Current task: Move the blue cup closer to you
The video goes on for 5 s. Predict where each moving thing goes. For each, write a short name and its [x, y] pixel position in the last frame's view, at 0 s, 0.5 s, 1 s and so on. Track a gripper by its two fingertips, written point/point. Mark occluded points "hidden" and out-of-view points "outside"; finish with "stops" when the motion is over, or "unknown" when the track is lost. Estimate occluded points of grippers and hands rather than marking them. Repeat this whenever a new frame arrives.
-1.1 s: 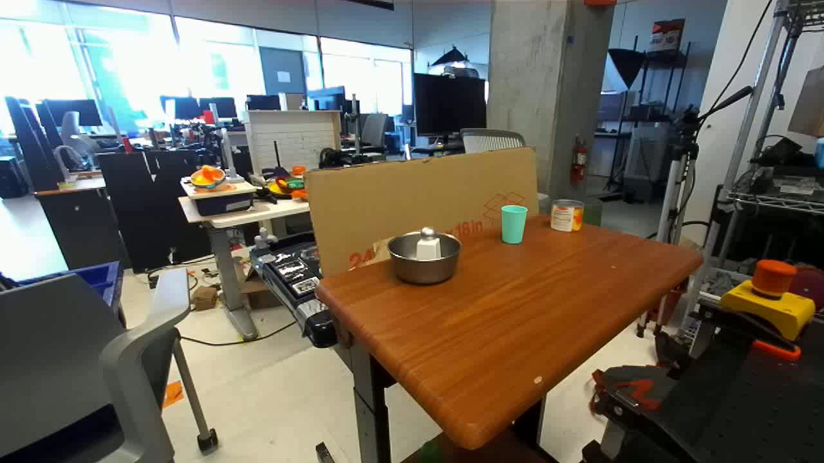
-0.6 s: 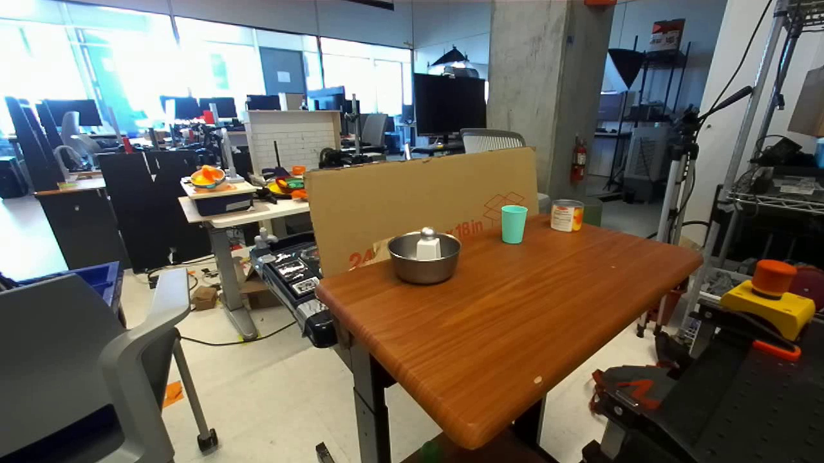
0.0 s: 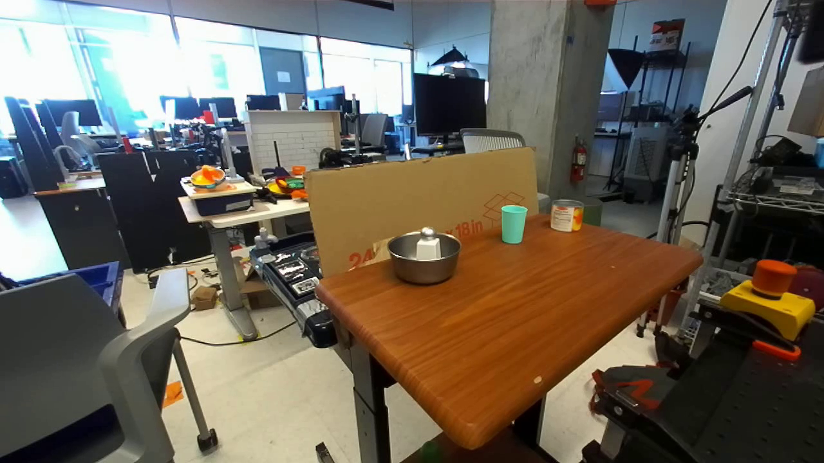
turquoise plastic cup: [514, 224] [514, 224] [514, 224] [514, 224] [514, 224] [514, 224] [514, 224] [514, 224] [524, 224] [550, 227] [582, 244]
gripper: outside [619, 130]/[554, 108] [544, 154]/[491, 147] [524, 166]/[479, 167] [515, 184]/[472, 189] [517, 200]/[476, 208] [517, 213]/[478, 224] [509, 224]/[489, 230] [513, 222]/[512, 222] [539, 228]/[538, 229] [569, 243]/[567, 243]

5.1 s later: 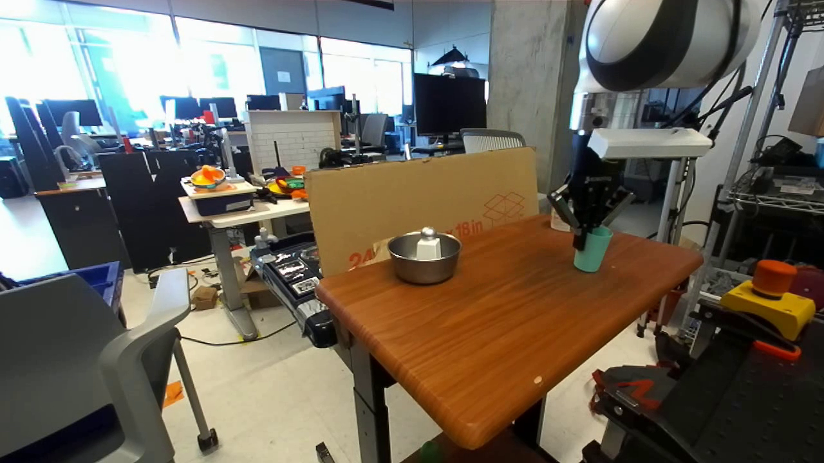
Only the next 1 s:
turquoise plastic cup: [591, 248] [620, 261] [630, 262]
gripper: [580, 248]/[579, 248] [610, 261]/[602, 261] [631, 261]/[592, 260]

